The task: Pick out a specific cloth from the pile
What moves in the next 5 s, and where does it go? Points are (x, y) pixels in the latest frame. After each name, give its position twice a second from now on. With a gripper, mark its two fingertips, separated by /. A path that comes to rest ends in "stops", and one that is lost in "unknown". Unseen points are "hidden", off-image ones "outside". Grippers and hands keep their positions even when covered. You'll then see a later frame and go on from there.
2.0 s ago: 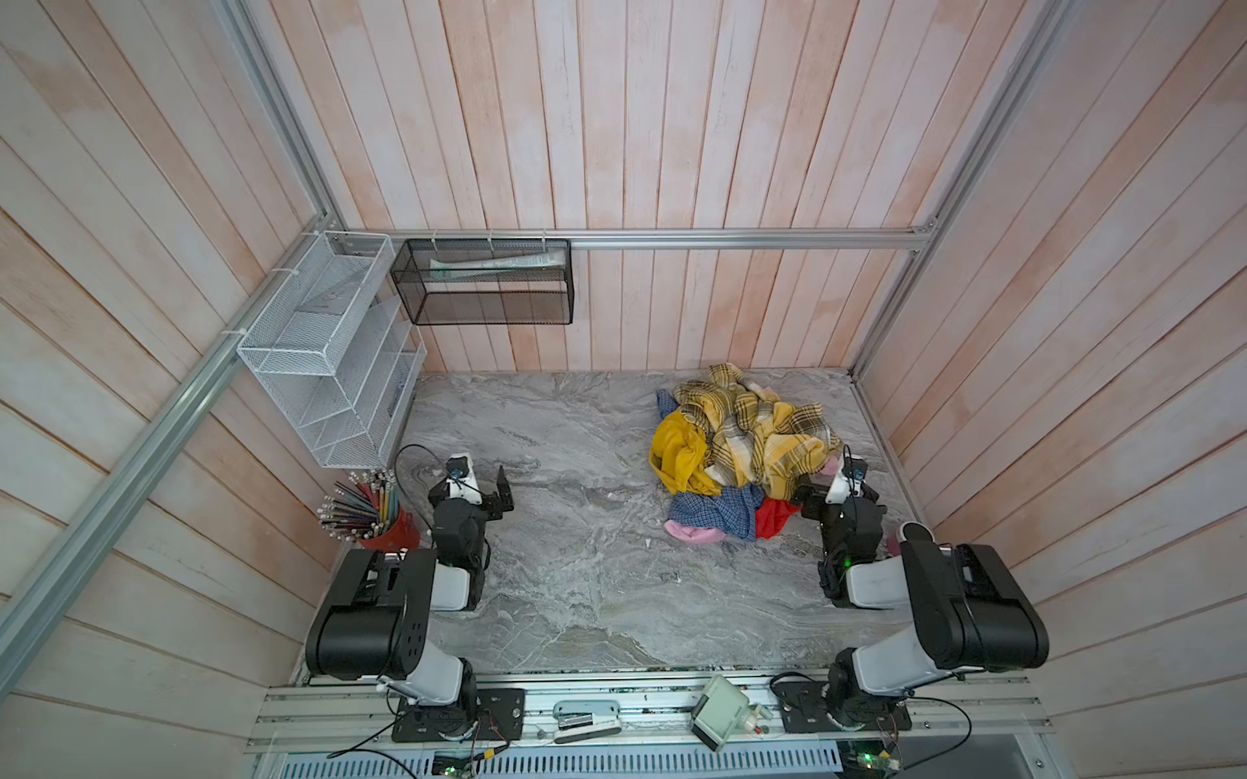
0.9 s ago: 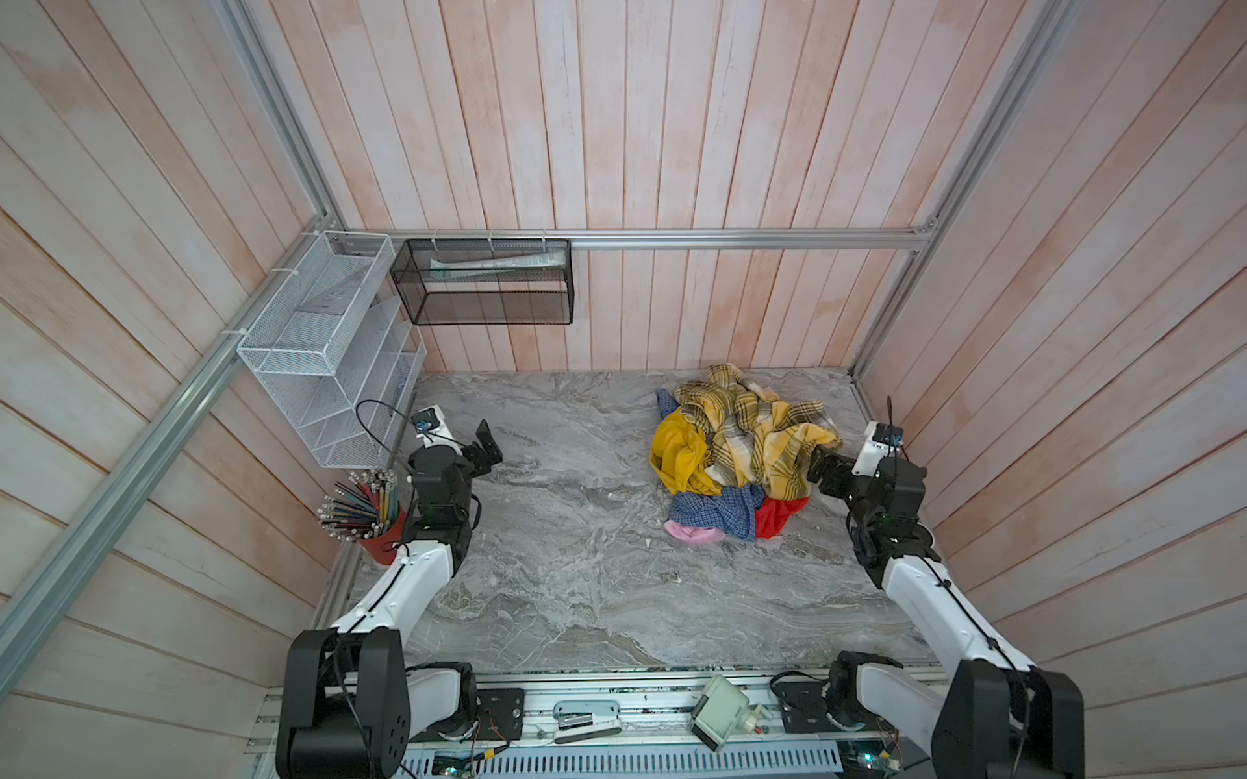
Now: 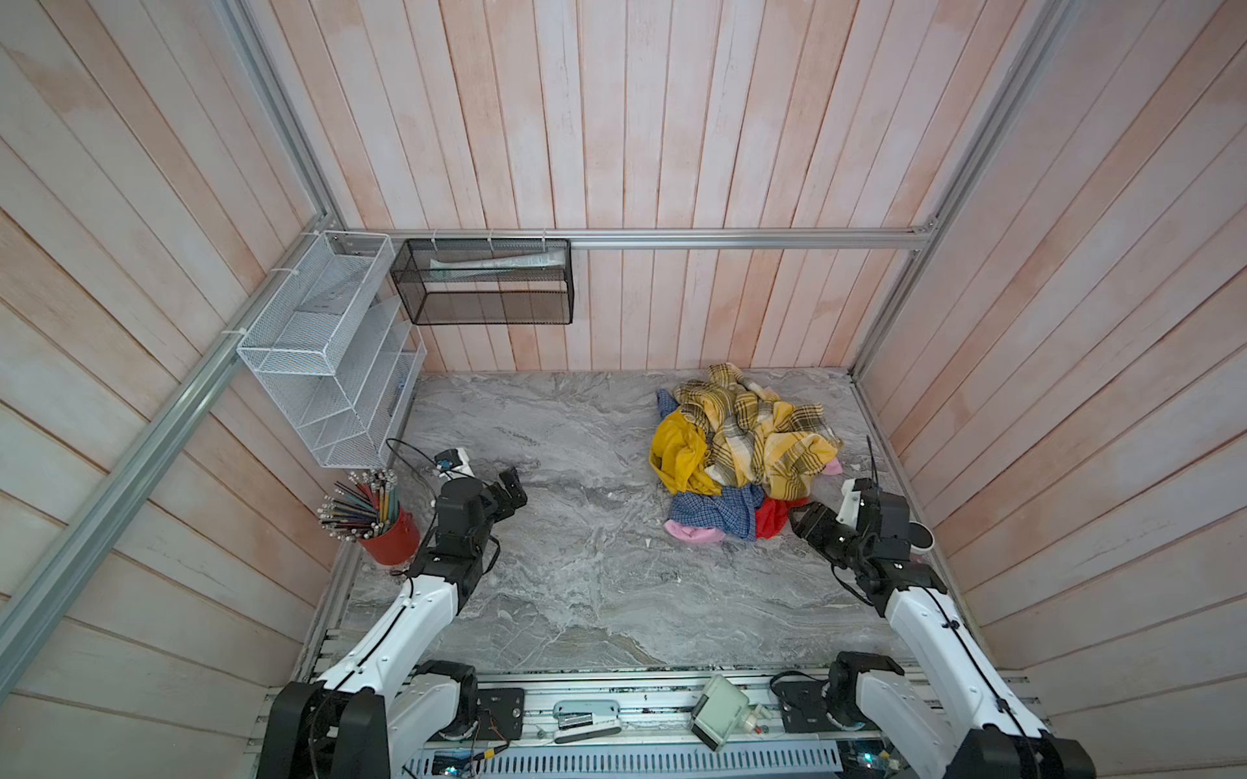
red cloth: (768, 491) (768, 491) (768, 491) (772, 488) (781, 474) (788, 475) (795, 477) (791, 466) (784, 445) (798, 480) (800, 493)
yellow plaid cloth: (758, 428) (758, 428) (758, 428) (758, 427) (760, 417) (762, 410) (764, 404) (767, 407) stops
robot's right gripper: (790, 511)/(810, 528) (769, 521)/(792, 538) (763, 515)/(776, 525) (775, 503)/(776, 503) (796, 468)/(796, 469) (804, 434)/(805, 435) (812, 417)/(813, 417) (791, 380)/(793, 380) (834, 329)/(835, 328) (855, 401)/(856, 401) (820, 470)/(840, 474)

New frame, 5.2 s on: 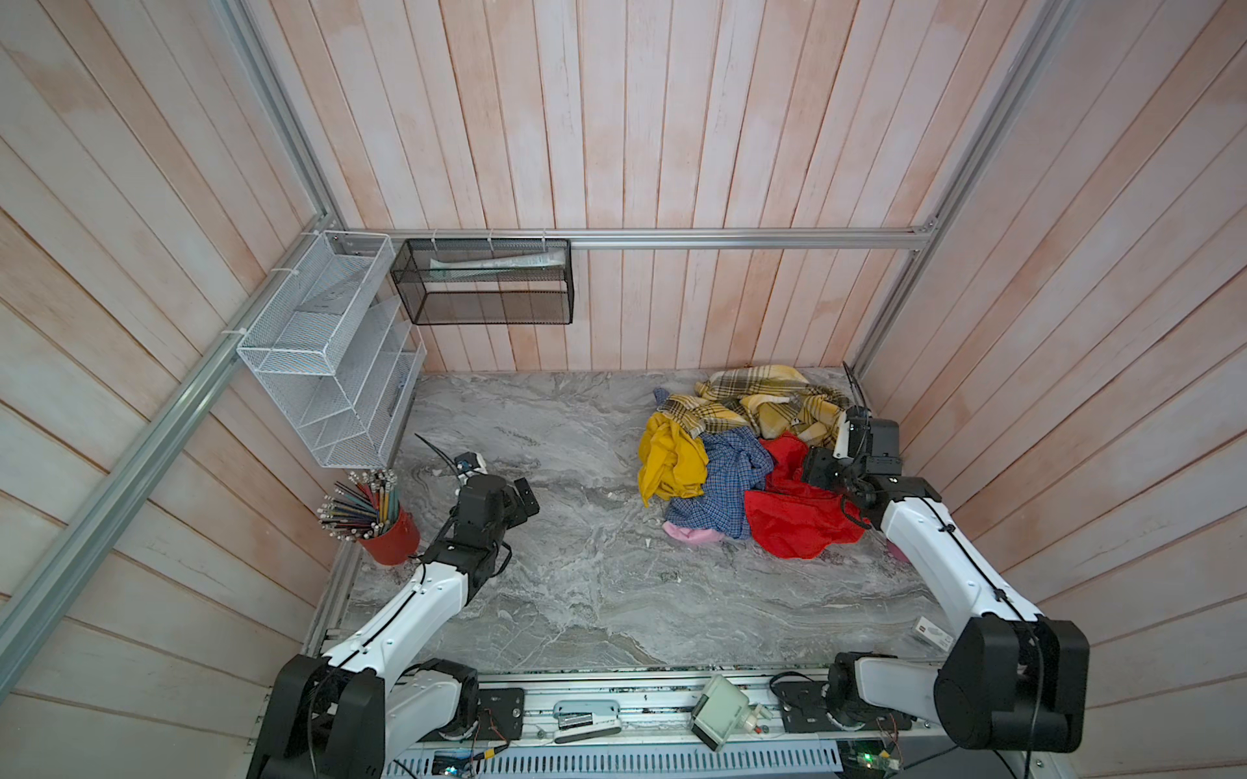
red cloth: (801, 499) (802, 500) (802, 501) (801, 500) (806, 487) (776, 430) (727, 372) (656, 351) (611, 356) (610, 360) (605, 369)
robot's left gripper: (481, 501)/(526, 483) (481, 501)/(525, 483) (480, 500)/(524, 481) (480, 501)/(524, 482) (480, 500)/(524, 481) (480, 500)/(525, 481) (472, 496)/(517, 476) (468, 494)/(513, 473) (517, 479)/(558, 472) (605, 441)/(640, 446) (600, 390)/(600, 390)
robot's right gripper: (805, 460)/(838, 469) (790, 467)/(830, 478) (792, 474)/(810, 481) (805, 465)/(806, 466) (830, 422)/(832, 423) (821, 337)/(823, 337) (729, 271)/(731, 270) (658, 190)/(660, 189) (572, 231)/(574, 231) (570, 240)/(572, 239) (601, 264)/(602, 263)

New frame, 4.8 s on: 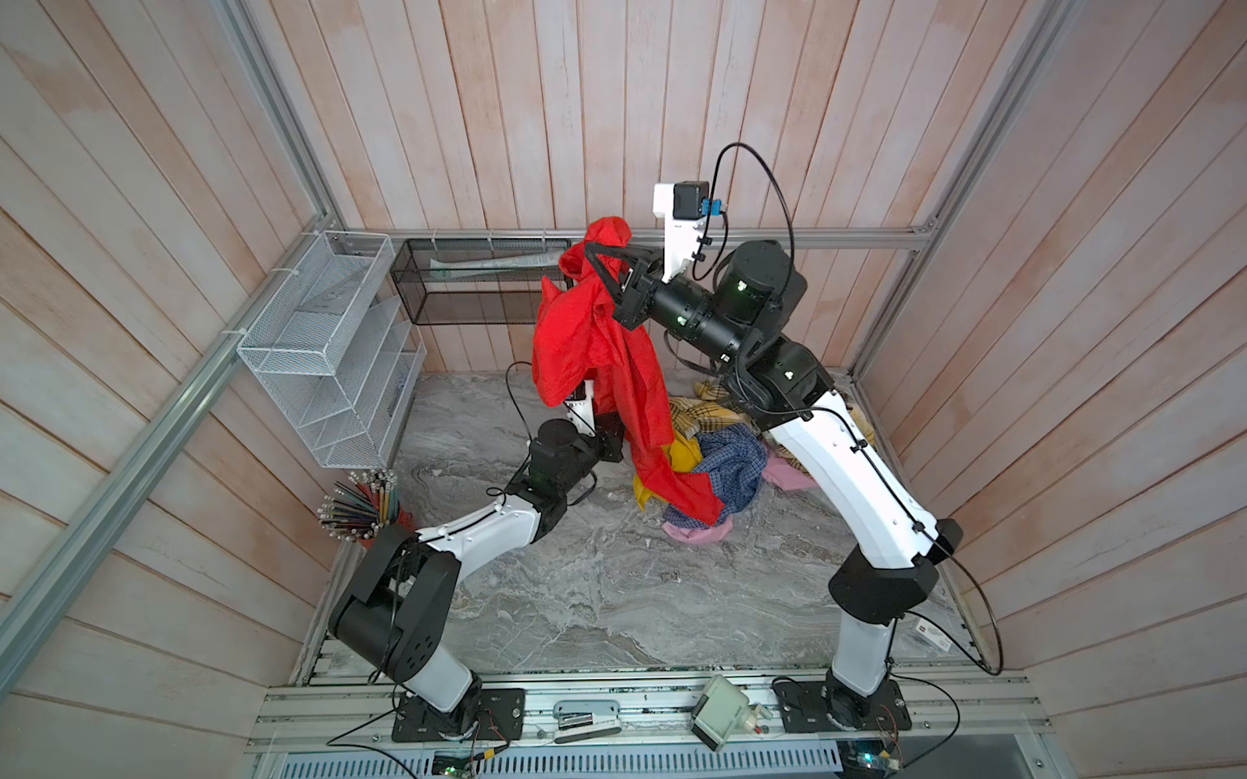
red cloth: (610, 362) (588, 376) (546, 384) (518, 471) (522, 504) (530, 514) (528, 512) (532, 510) stops
robot's left gripper: (622, 412)/(627, 412) (552, 363)/(553, 363) (507, 346)/(507, 346) (485, 440)/(486, 440) (505, 492)/(506, 492) (505, 529)/(531, 517) (479, 532)/(522, 514) (463, 537)/(511, 518) (472, 536)/(518, 525) (494, 518)/(535, 519) (495, 515)/(540, 516)
robot's right gripper: (585, 248)/(587, 248) (598, 281)/(599, 280) (565, 296)/(566, 295) (521, 416)/(522, 415) (548, 483)/(549, 483) (557, 495)/(567, 491) (550, 471)/(581, 461) (560, 441)/(595, 425) (579, 437)/(613, 422) (604, 430)/(636, 417) (567, 488)/(585, 481)

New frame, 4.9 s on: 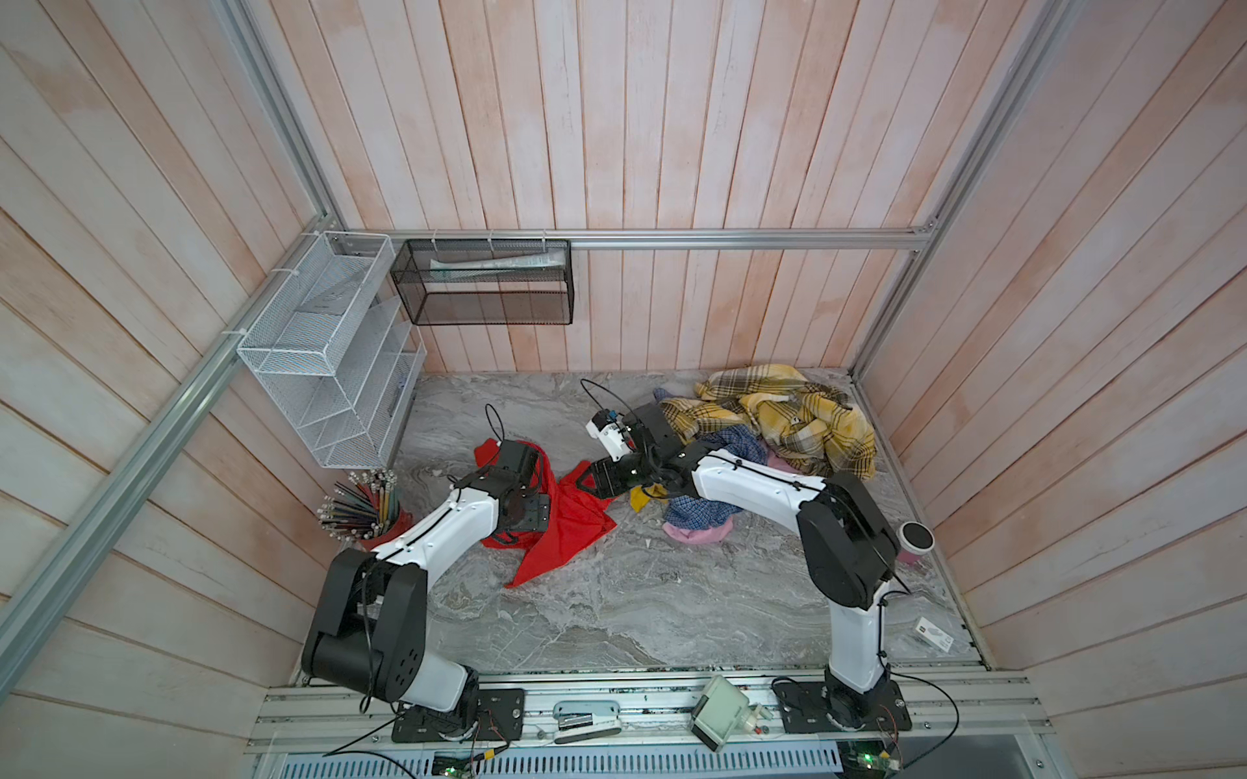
red cloth: (540, 512) (546, 512) (551, 510) (555, 501) (555, 503) (548, 508) (548, 508) (559, 499) (507, 485) (493, 442) (497, 464)
robot's left gripper: (493, 515)/(538, 516) (500, 517)/(544, 520) (507, 516)/(551, 520) (506, 522)/(550, 524) (501, 507)/(547, 505) (516, 505)/(562, 502) (541, 496)/(585, 495) (564, 490)/(588, 490) (519, 470)/(525, 469) (489, 414)/(495, 412) (504, 460)/(513, 456)
robot's right gripper: (576, 483)/(594, 475) (547, 480)/(562, 473) (539, 470)/(539, 470) (559, 447)/(559, 447) (565, 466)/(565, 466) (583, 487)/(583, 487) (589, 481)/(611, 473) (624, 448)/(649, 441) (664, 433)/(692, 428) (704, 430)/(734, 427) (725, 441)/(759, 439)

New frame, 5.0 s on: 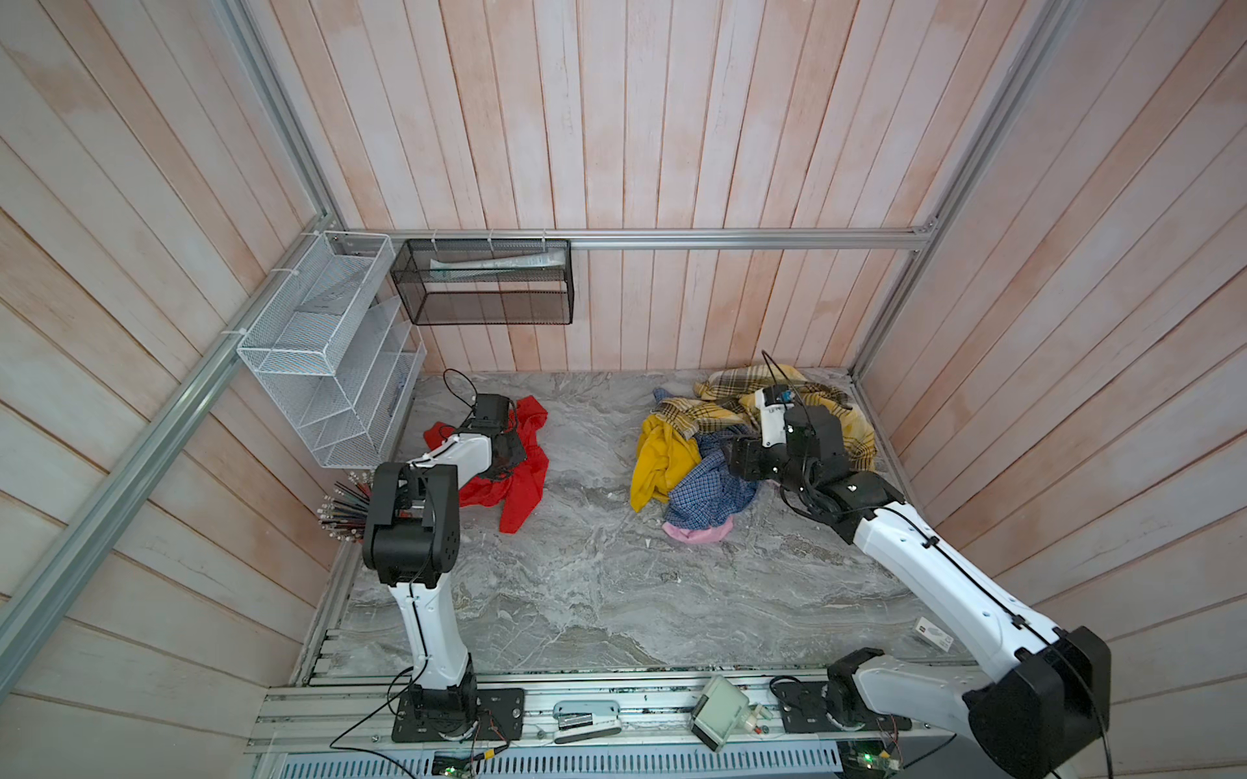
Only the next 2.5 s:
robot's left gripper: (504, 459)/(511, 457) (489, 467)/(529, 453) (476, 465)/(521, 452) (450, 489)/(498, 476) (434, 489)/(484, 475) (445, 476)/(493, 467)
robot's right gripper: (722, 441)/(756, 439) (785, 439)/(827, 440) (804, 465)/(849, 470) (807, 484)/(850, 491) (802, 464)/(846, 470) (798, 468)/(843, 473)

